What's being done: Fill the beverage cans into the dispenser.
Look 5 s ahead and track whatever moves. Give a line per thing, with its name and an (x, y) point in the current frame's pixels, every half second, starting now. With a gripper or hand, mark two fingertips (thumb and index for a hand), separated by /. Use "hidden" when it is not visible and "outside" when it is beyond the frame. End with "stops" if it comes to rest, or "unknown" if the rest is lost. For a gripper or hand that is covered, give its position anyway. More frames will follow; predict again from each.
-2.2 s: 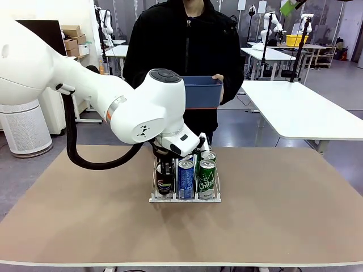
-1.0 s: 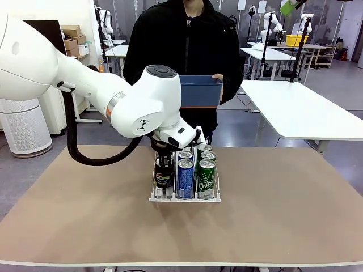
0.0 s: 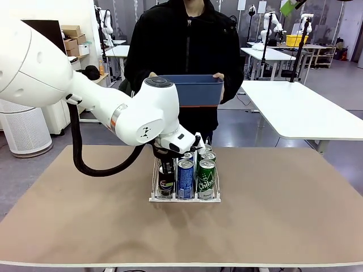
robot's left gripper: (169, 185)/(167, 173) (168, 186)/(167, 172) (169, 181)/(165, 162) (170, 170)/(165, 149) (171, 170)/(166, 150) (171, 170)/(166, 149) (165, 142)/(161, 123) (119, 94)/(117, 77) (96, 48)/(88, 35) (97, 48)/(89, 35) (99, 36)/(85, 30)

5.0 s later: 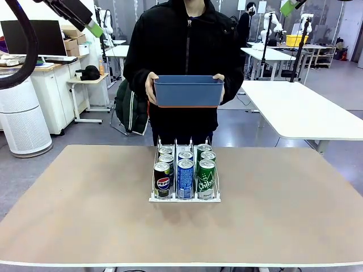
blue Pocari Sweat can: hidden hidden hidden hidden hidden hidden (181, 79) (156, 36) (130, 56) (120, 66) (122, 69)
hand on the left: (158, 78)/(156, 101) (158, 77)/(155, 100) (159, 76)/(155, 99) (159, 75)/(157, 94) (165, 70)/(167, 76) (181, 78)/(176, 86) (180, 73)/(180, 83) (164, 44)/(153, 41) (143, 60)/(125, 65) (135, 68)/(115, 76) (138, 71)/(117, 78)
robot's left gripper: (99, 36)/(85, 30) (94, 25)/(78, 19) (99, 25)/(83, 19) (98, 27)/(84, 24) stops

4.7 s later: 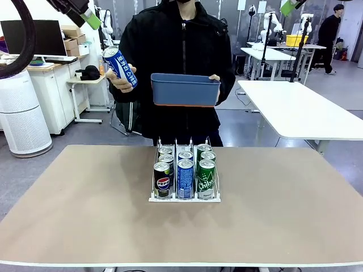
blue Pocari Sweat can: (120, 67) (123, 70) (120, 72) (119, 71) (117, 70) (114, 71) (112, 70) stops
hand on the left: (136, 70)/(116, 77) (139, 72)/(118, 79) (137, 74)/(116, 83) (136, 73)/(114, 82) (134, 73)/(112, 81) (131, 73)/(109, 81) (129, 72)/(107, 81) (129, 71)/(106, 79) stops
robot's left gripper: (98, 29)/(84, 26) (98, 29)/(84, 26) (98, 29)/(84, 26) (99, 33)/(85, 29) (100, 43)/(85, 37) (106, 49)/(93, 43) (110, 56)/(98, 49) (111, 60)/(99, 53) (111, 64)/(99, 56) (112, 66)/(100, 59) (113, 65)/(101, 59)

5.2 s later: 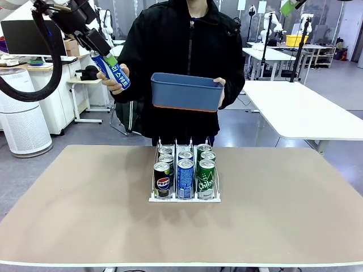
hand on the left: (127, 69)/(104, 78) (128, 70)/(105, 78) (128, 70)/(105, 79) (128, 70)/(105, 78) (128, 70)/(105, 78) (128, 68)/(104, 78) (129, 63)/(101, 80) (137, 66)/(120, 85) (146, 69)/(138, 91) (152, 71)/(152, 95) (152, 72)/(152, 97)
hand on the right: (214, 80)/(220, 105) (214, 80)/(220, 104) (214, 79)/(220, 104) (214, 79)/(220, 104) (214, 80)/(220, 104) (214, 80)/(220, 104) (213, 78)/(219, 102) (213, 76)/(219, 100) stops

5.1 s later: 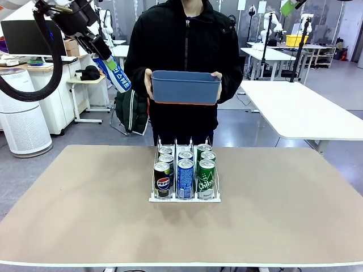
blue Pocari Sweat can: (112, 72) (121, 77) (136, 95) (156, 113) (163, 120) (166, 123) (172, 131) (182, 152) (188, 168) (186, 174) (185, 174)
robot's left gripper: (114, 70)/(106, 66) (125, 74)/(116, 71) (141, 92)/(131, 87) (164, 115)/(153, 109) (168, 117)/(157, 112) (169, 119)/(157, 114) (180, 129)/(167, 122) (188, 155)/(176, 145) (195, 170)/(184, 160) (191, 174)/(181, 164) (191, 175)/(181, 166)

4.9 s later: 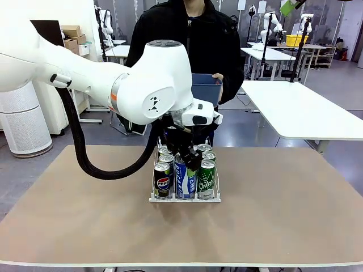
blue Pocari Sweat can: (185, 179) (185, 178) (185, 176) hidden hidden hidden (187, 169) stops
robot's left gripper: (191, 175)/(181, 165) (189, 174)/(178, 165) (187, 174)/(176, 165) (188, 172)/(178, 164) (191, 177)/(181, 170) (192, 179)/(182, 172) (195, 175)/(179, 164) (196, 163)/(177, 151) stops

